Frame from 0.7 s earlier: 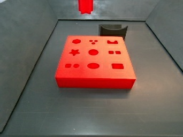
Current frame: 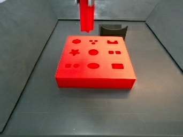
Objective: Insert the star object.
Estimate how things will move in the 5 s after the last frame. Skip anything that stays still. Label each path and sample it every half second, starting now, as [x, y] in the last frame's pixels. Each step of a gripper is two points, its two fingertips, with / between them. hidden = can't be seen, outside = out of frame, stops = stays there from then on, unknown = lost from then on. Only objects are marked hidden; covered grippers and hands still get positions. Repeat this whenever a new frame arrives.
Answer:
red star-shaped peg: [87, 14] [82, 22] [77, 29] [74, 34] [74, 37] [73, 39] [73, 39] [73, 42] [73, 47] [73, 53] [72, 55]
gripper: [92, 5]/[77, 3] [84, 20]/[73, 16] [79, 25]/[70, 21] [73, 36]/[64, 32] [77, 37]/[68, 34] [75, 38]/[66, 34] [74, 38]/[66, 35] [73, 40]/[65, 36] [74, 45]/[66, 41] [74, 51]/[66, 47] [73, 53]/[65, 49]

